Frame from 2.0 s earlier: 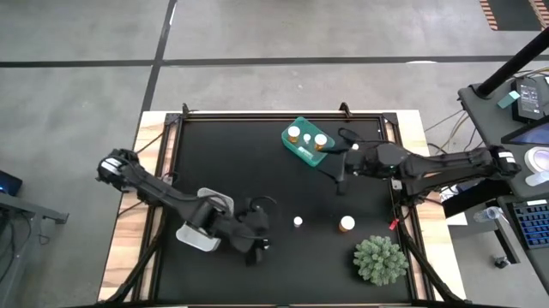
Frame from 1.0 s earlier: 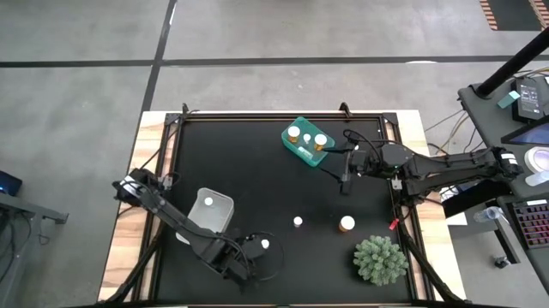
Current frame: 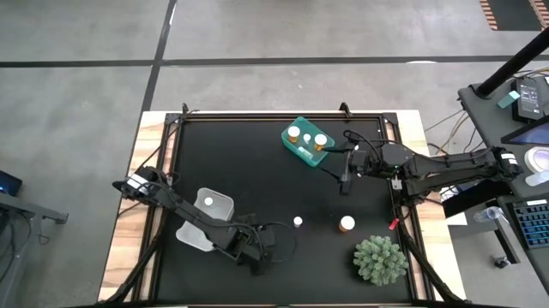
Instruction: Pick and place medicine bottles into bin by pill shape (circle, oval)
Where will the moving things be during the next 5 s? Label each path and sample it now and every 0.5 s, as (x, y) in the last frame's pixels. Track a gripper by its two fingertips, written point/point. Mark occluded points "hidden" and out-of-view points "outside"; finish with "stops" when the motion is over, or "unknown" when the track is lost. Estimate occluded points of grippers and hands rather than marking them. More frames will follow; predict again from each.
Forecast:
small white bottle: hidden hidden (254, 239) (220, 220) (204, 214) (202, 214) (202, 214) (202, 214) hidden hidden (202, 214)
left gripper: (262, 241)/(265, 249) (257, 238)/(260, 246) (253, 235)/(256, 243) (218, 216)/(222, 224) (201, 211)/(206, 217) (201, 210)/(206, 217) (200, 210)/(206, 217) (199, 209)/(208, 219) (208, 210)/(215, 221) (238, 210)/(242, 223) (273, 207)/(273, 222)
right gripper: (321, 150)/(318, 167) (321, 150)/(318, 167) (321, 150)/(317, 167) (321, 150)/(317, 167) (321, 150)/(317, 167) (321, 150)/(317, 167) (321, 150)/(317, 167) (321, 150)/(317, 167) (321, 150)/(317, 167) (330, 153)/(330, 173) (341, 153)/(339, 172)

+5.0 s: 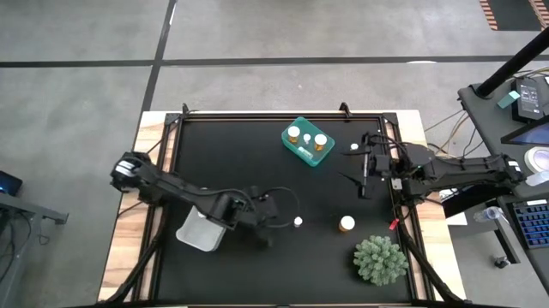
small white bottle: (298, 222) (298, 222) hidden (298, 222) (298, 222) (298, 221) (294, 220) (279, 219) (253, 213) (236, 210) (229, 210)
left gripper: (273, 207)/(273, 222) (288, 211)/(286, 226) (297, 214)/(294, 229) (300, 215)/(296, 229) (299, 216)/(297, 227) (298, 217)/(297, 225) (294, 216)/(293, 225) (279, 215)/(279, 223) (253, 209)/(254, 217) (235, 206)/(238, 214) (227, 206)/(231, 214)

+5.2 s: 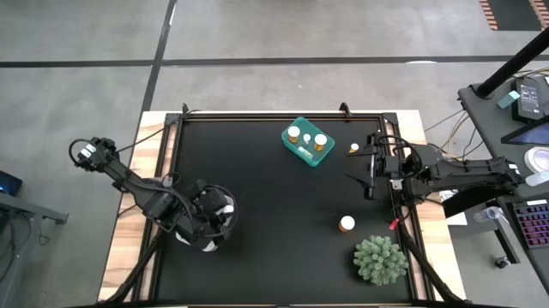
small white bottle: (226, 210) (221, 206) (214, 207) stops
left gripper: (225, 205)/(228, 214) (220, 202)/(223, 210) (212, 203)/(215, 211) stops

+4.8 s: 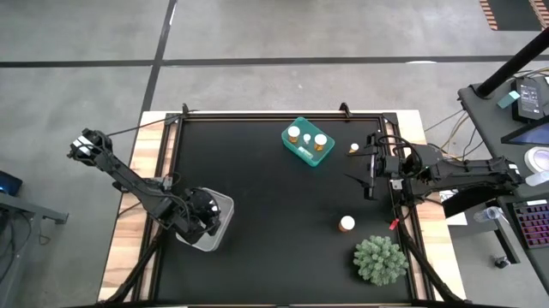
left gripper: (210, 204)/(214, 212) (213, 204)/(221, 216) (220, 204)/(227, 216) (227, 203)/(232, 216) (235, 201)/(240, 215) (246, 195)/(250, 209) (256, 190)/(259, 204) (260, 179)/(261, 193) (261, 166)/(260, 180) (261, 151)/(259, 166) (262, 144)/(260, 159)
right gripper: (347, 156)/(344, 175) (347, 156)/(344, 175) (347, 156)/(344, 175) (347, 156)/(344, 175) (347, 156)/(344, 175) (347, 156)/(344, 175) (347, 155)/(344, 174) (346, 151)/(343, 170) (338, 148)/(334, 164) (331, 145)/(326, 158) (341, 139)/(336, 151)

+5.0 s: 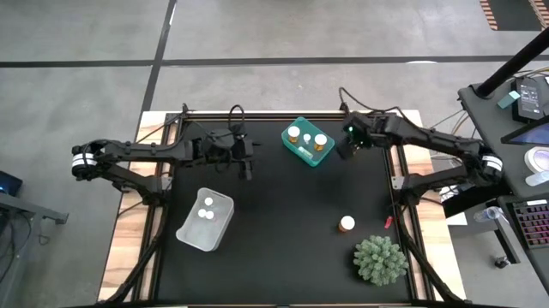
small amber bottle with white cap: hidden (353, 150) (353, 150) (353, 150) hidden hidden (342, 138) (313, 171) (293, 193) (287, 194) (287, 194)
left gripper: (262, 144)/(260, 159) (261, 142)/(259, 158) (261, 142)/(260, 158) (261, 144)/(260, 161) (262, 151)/(260, 168) (265, 165)/(264, 181) (269, 181)/(270, 194) (276, 186)/(277, 200) (281, 187)/(281, 202) (287, 189)/(285, 203) (286, 190)/(285, 201)
right gripper: (341, 139)/(336, 151) (352, 141)/(345, 151) (354, 145)/(347, 151) (356, 146)/(349, 150) (357, 144)/(351, 149) (355, 137)/(352, 143) (346, 134)/(347, 141) (317, 166)/(319, 173) (297, 187)/(300, 193) (292, 187)/(295, 194) (291, 187)/(295, 195)

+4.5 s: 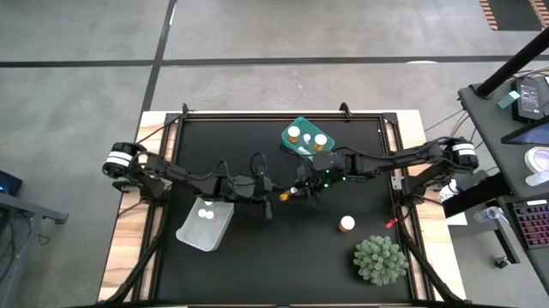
small amber bottle with white cap: (287, 194) (287, 194) (287, 194) (285, 198) (270, 206) (236, 213) (209, 217) (207, 217) (206, 217) (206, 215) hidden
left gripper: (287, 189)/(285, 203) (286, 190)/(285, 201) (285, 190)/(285, 199) (282, 195)/(283, 203) (265, 204)/(268, 211) (231, 211)/(235, 218) (204, 215)/(209, 222) (202, 216)/(207, 222) (201, 216)/(207, 222) (199, 213)/(209, 224) (202, 212)/(212, 224)
right gripper: (292, 187)/(295, 194) (291, 187)/(295, 195) (291, 187)/(295, 196) (293, 177)/(297, 191) (297, 168)/(299, 185) stops

